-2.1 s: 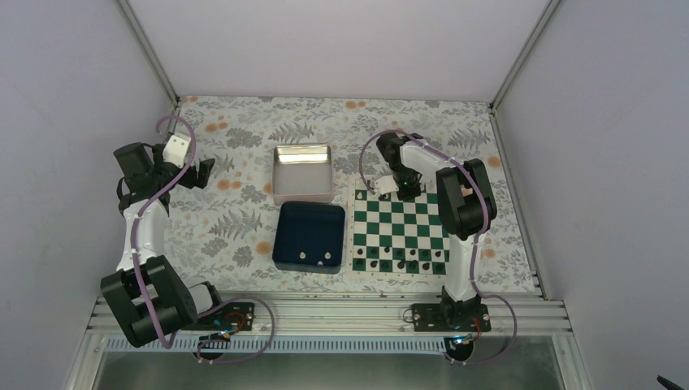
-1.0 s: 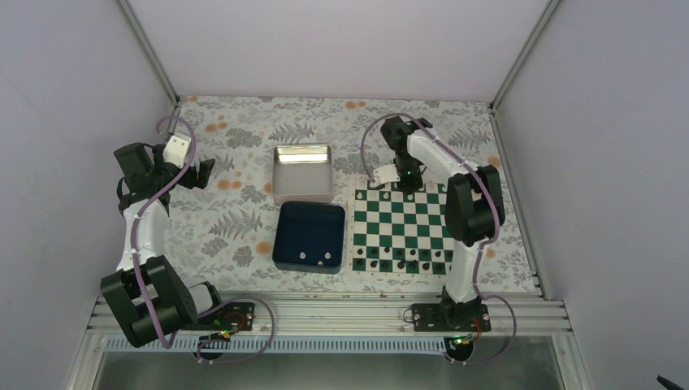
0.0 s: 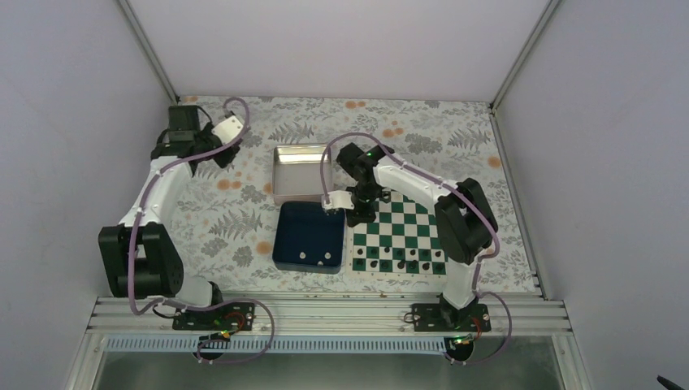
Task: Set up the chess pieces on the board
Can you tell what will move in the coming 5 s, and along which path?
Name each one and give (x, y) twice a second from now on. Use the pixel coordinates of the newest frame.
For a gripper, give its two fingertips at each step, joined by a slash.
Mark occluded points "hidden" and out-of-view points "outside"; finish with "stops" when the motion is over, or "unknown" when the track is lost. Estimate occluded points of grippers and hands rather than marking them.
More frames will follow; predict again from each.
dark blue tin box: (309, 236) (305, 236) (296, 234) (286, 237) (283, 238) (283, 238) (282, 238) (276, 236) (279, 234) (287, 235) (293, 235)
white chess pawn: (303, 255) (298, 254) (292, 253) (285, 255) (284, 257) (284, 257) (284, 257) (282, 253) (296, 243) (303, 232) (304, 224)
white chess pawn: (327, 255) (323, 254) (316, 248) (309, 246) (307, 246) (307, 246) hidden hidden hidden (289, 216) (285, 216)
white chess pawn: (320, 263) (317, 261) (311, 258) (305, 255) (304, 256) (304, 256) (303, 256) (296, 247) (304, 227) (301, 216) (294, 212)
robot's left gripper: (242, 140)/(242, 140) (278, 166)/(278, 166) (265, 184)/(265, 184) (255, 227)/(255, 227) (260, 236)/(260, 236) (246, 202)/(246, 202) (245, 205)/(245, 205) (245, 219)/(245, 219) (244, 230)/(244, 230) (254, 256)/(254, 256) (272, 269)/(272, 269)
robot's right gripper: (350, 226)/(350, 225) (343, 228)/(343, 227) (328, 212)/(328, 211) (318, 204)/(318, 204) (314, 201)/(314, 201) (334, 222)/(334, 222) (329, 261)/(329, 260) (318, 253)/(318, 252) (318, 230)/(318, 230) (309, 206)/(309, 205) (295, 198)/(295, 198)

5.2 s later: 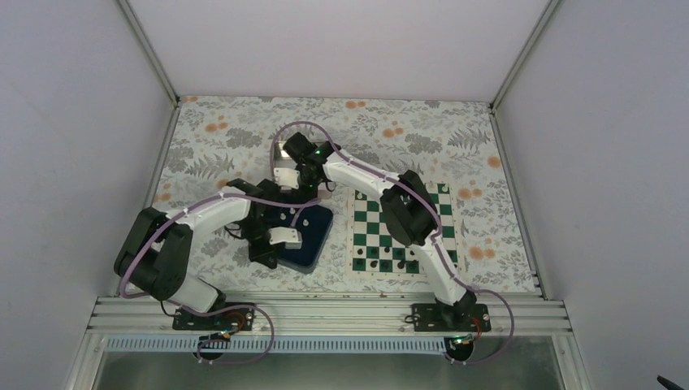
robot's left gripper: (275, 266)/(275, 266) (275, 220)/(277, 240) (232, 162)/(251, 192) (201, 142)/(229, 163) (199, 138)/(229, 158) (200, 140)/(230, 160) (201, 142)/(231, 160) (204, 137)/(235, 154) stops
robot's right gripper: (296, 197)/(296, 197) (310, 191)/(311, 179) (309, 221)/(306, 200) (309, 229)/(307, 216) (309, 226)/(308, 215) (308, 221)/(308, 220) (330, 186)/(330, 185) (417, 184)/(417, 183) (424, 197)/(424, 196) stops

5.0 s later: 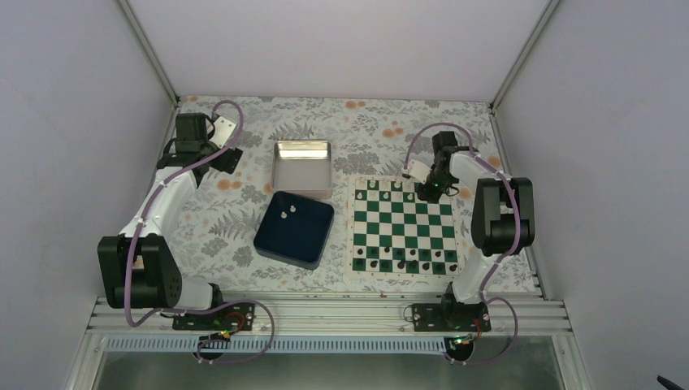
robot's left gripper: (206, 136)/(237, 152) (207, 137)/(238, 154) (210, 147)/(240, 163) (211, 153)/(241, 169) stops
robot's right gripper: (420, 198)/(424, 192) (383, 175)/(388, 163) (298, 206)/(296, 191) (286, 217)/(284, 203) (284, 219)/(282, 205) (285, 219)/(282, 207) (285, 214)/(284, 212) (342, 166)/(342, 165) (428, 186)/(429, 185) (434, 197)/(434, 196) (435, 197)/(435, 196)

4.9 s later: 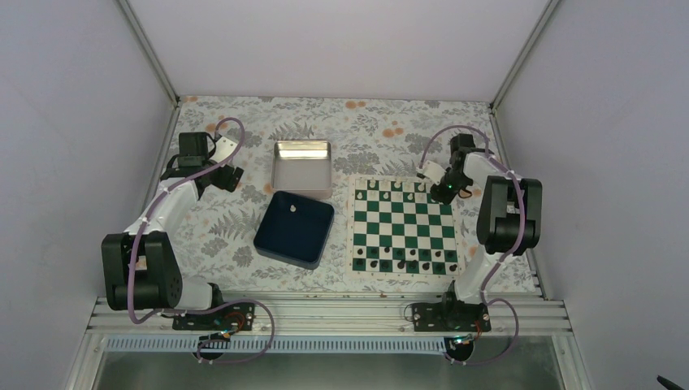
robot's right gripper: (435, 198)/(435, 197) (433, 198)/(437, 194) (411, 185)/(416, 175) (325, 198)/(325, 185) (309, 222)/(303, 208) (301, 220)/(290, 210) (302, 216)/(292, 209) (297, 209)/(292, 206) (297, 210)/(296, 210) (295, 209)/(294, 209) (301, 212)/(292, 203)

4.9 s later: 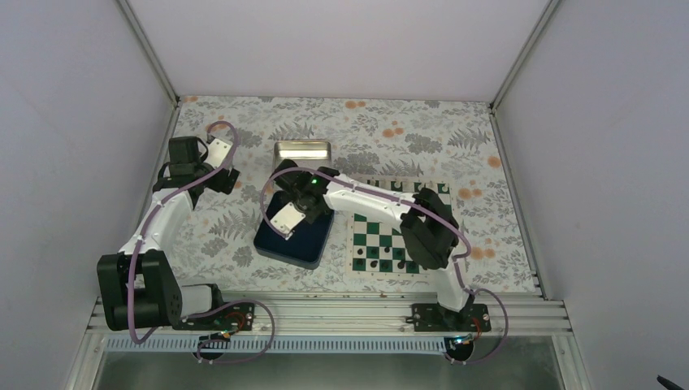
robot's right gripper: (302, 212)/(293, 203) (300, 210)/(290, 203) (299, 204)/(291, 200) (296, 198)/(294, 197) (295, 202)/(294, 202) (354, 191)/(353, 190) (435, 201)/(435, 200) (454, 200)/(453, 199) (450, 193)/(450, 191) (448, 196)/(448, 195) (447, 198)/(447, 196)

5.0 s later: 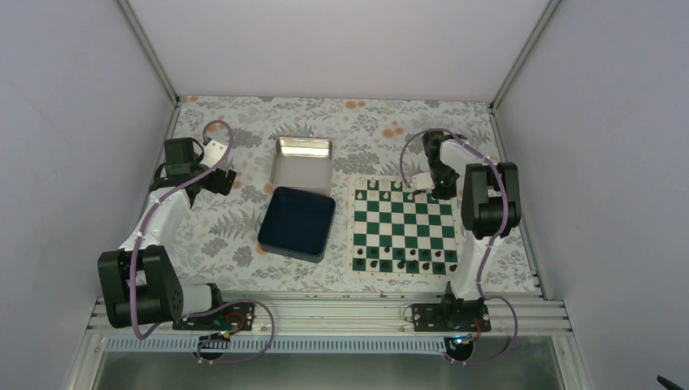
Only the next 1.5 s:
robot's right gripper: (448, 198)/(448, 197) (448, 199)/(448, 194) (449, 200)/(450, 193) (431, 161)/(447, 133)

